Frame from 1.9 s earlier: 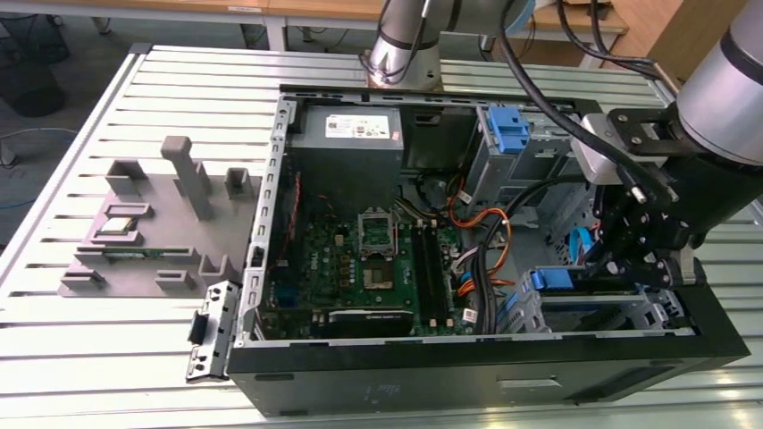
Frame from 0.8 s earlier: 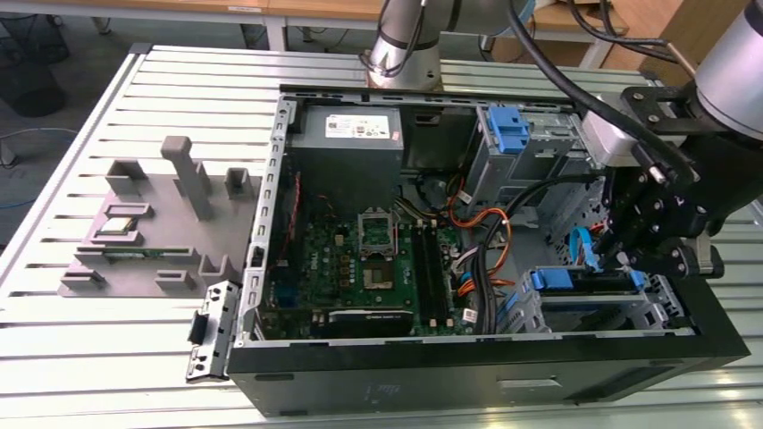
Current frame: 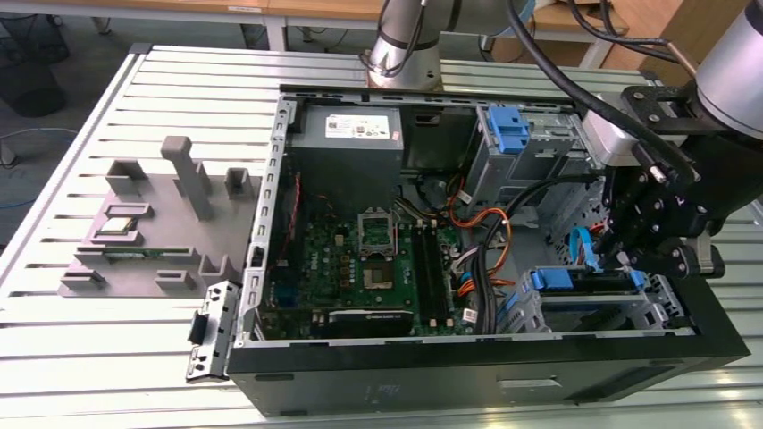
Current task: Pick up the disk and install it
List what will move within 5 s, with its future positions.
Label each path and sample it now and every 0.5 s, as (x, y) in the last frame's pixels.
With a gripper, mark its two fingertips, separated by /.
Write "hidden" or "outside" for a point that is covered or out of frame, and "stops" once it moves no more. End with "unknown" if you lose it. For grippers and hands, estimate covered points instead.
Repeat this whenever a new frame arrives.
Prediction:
gripper: (607, 252)/(612, 264) (608, 252)/(614, 264) (614, 252)/(619, 264) (621, 251)/(626, 263) (620, 246)/(625, 258) (620, 245)/(626, 257) (624, 241)/(630, 253) (623, 236)/(629, 248) (621, 229)/(626, 240) (622, 223)/(627, 235) (630, 220)/(635, 231)

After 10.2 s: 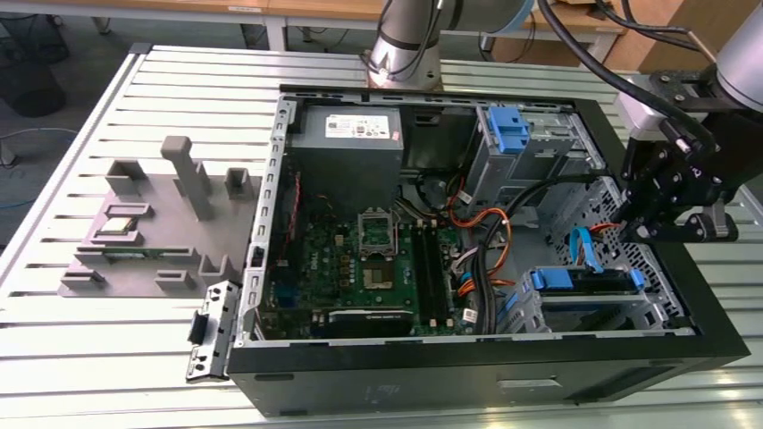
black power connector with red and orange wires: (609, 226) (609, 226) (609, 226) (609, 227) (608, 228) (606, 229) (602, 233) (602, 241) (604, 247) (604, 253) (603, 256)
gripper: (625, 221)/(632, 238) (625, 221)/(632, 238) (625, 221)/(632, 238) (626, 226)/(630, 233) (627, 226)/(630, 233) (622, 226)/(626, 234) (618, 231)/(621, 239) (619, 241)/(623, 250) (622, 251)/(626, 260) (623, 258)/(626, 267) (622, 262)/(625, 271)

